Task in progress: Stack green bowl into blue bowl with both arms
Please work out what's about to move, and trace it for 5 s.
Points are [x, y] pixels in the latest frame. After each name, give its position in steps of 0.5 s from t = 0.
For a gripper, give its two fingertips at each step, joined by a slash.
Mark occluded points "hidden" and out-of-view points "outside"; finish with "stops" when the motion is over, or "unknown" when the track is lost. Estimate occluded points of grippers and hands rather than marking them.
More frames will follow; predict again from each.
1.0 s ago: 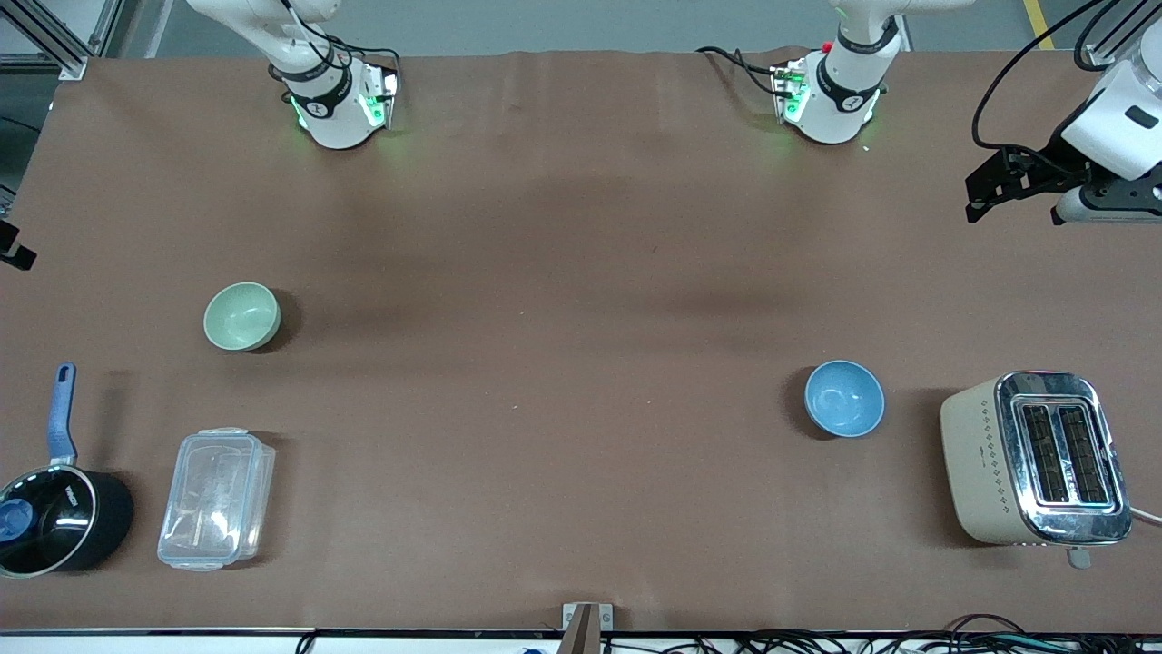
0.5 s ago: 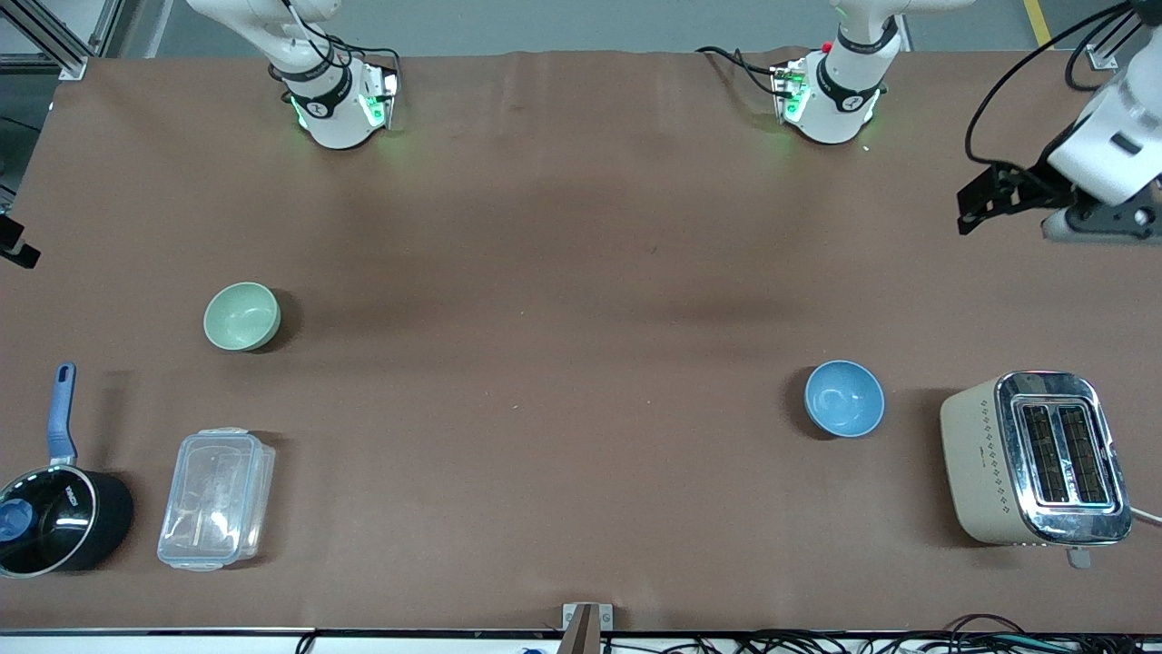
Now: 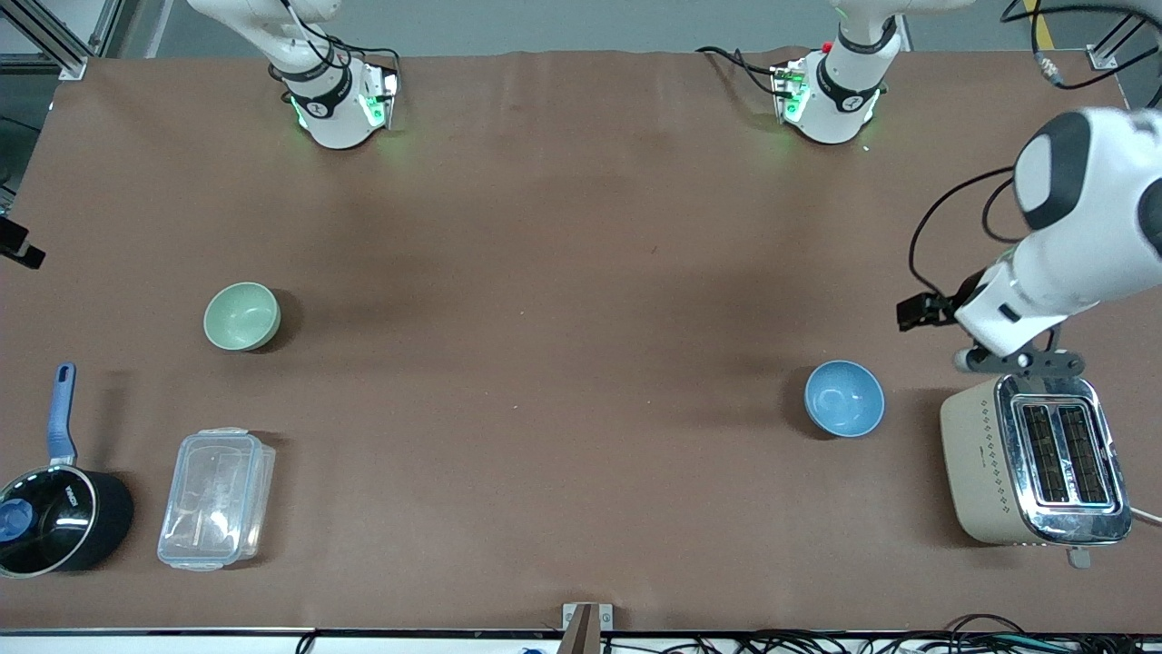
green bowl: [241, 316] [241, 316] [241, 316] [241, 316] [241, 316] [226, 325] [195, 331] [221, 334] [304, 344] [425, 346] [512, 345]
blue bowl: [844, 398] [841, 398] [839, 398] [828, 400] [727, 391] [592, 342] [549, 338] stops
robot's left gripper: [904, 327]/[966, 329] [868, 374]/[920, 375] [854, 396]/[887, 396] [859, 401]/[862, 400] [756, 388]/[759, 388] [620, 335]/[622, 334] [578, 330]/[581, 330] [575, 335]/[585, 332] [619, 383]/[662, 364] [790, 381]/[844, 359] [922, 307]/[993, 296]
robot's right gripper: outside/[40, 262] [47, 274]/[84, 275] [121, 290]/[143, 285] [187, 313]/[196, 305] [221, 325]/[226, 321] [218, 333]/[218, 333] [184, 339]/[185, 338] [191, 338]/[193, 338] [278, 348]/[280, 348] [414, 341]/[417, 342] [485, 343]/[487, 344]

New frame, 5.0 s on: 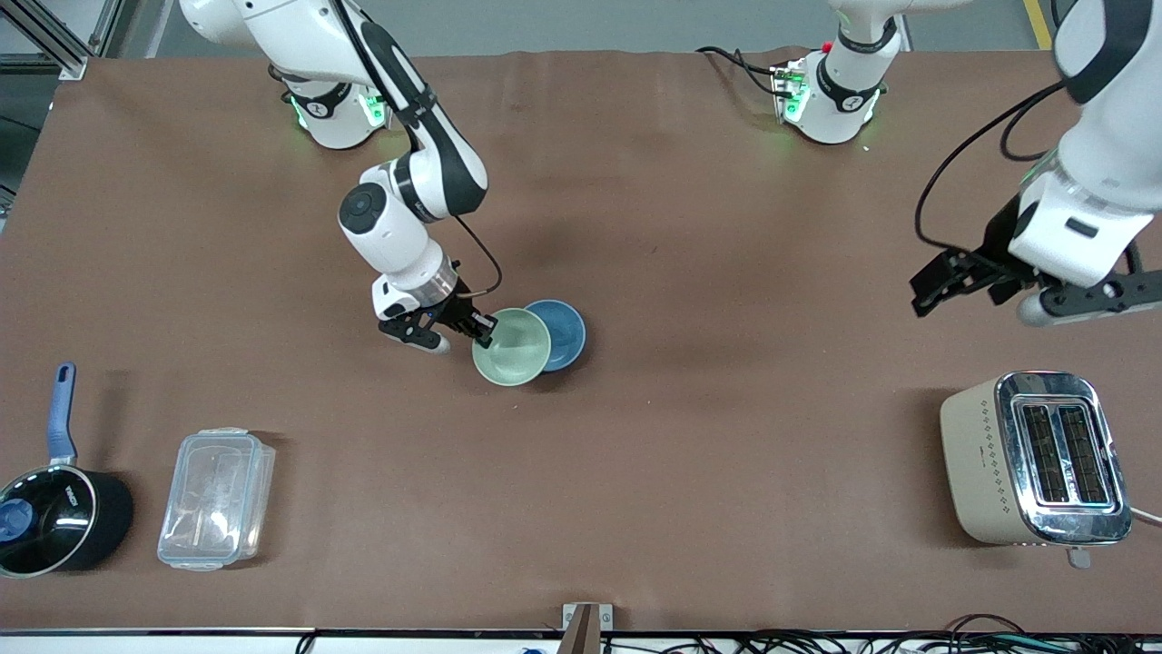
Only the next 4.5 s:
green bowl: [512, 345] [526, 349] [531, 344] [537, 339] [543, 335] stops
robot's left gripper: [921, 310]/[990, 298] [987, 250]/[1065, 243] [980, 242]/[1058, 237] [978, 242]/[1056, 237] [978, 245]/[1056, 240] [976, 253]/[1054, 248] stops
robot's right gripper: [484, 343]/[486, 344] [497, 348]/[499, 349] [502, 335]/[504, 336] [511, 321]/[514, 322] [516, 314]/[522, 316] [481, 301]/[498, 307] [372, 294]/[406, 303] [190, 283]/[250, 300] [32, 273]/[107, 286] outside/[48, 260]

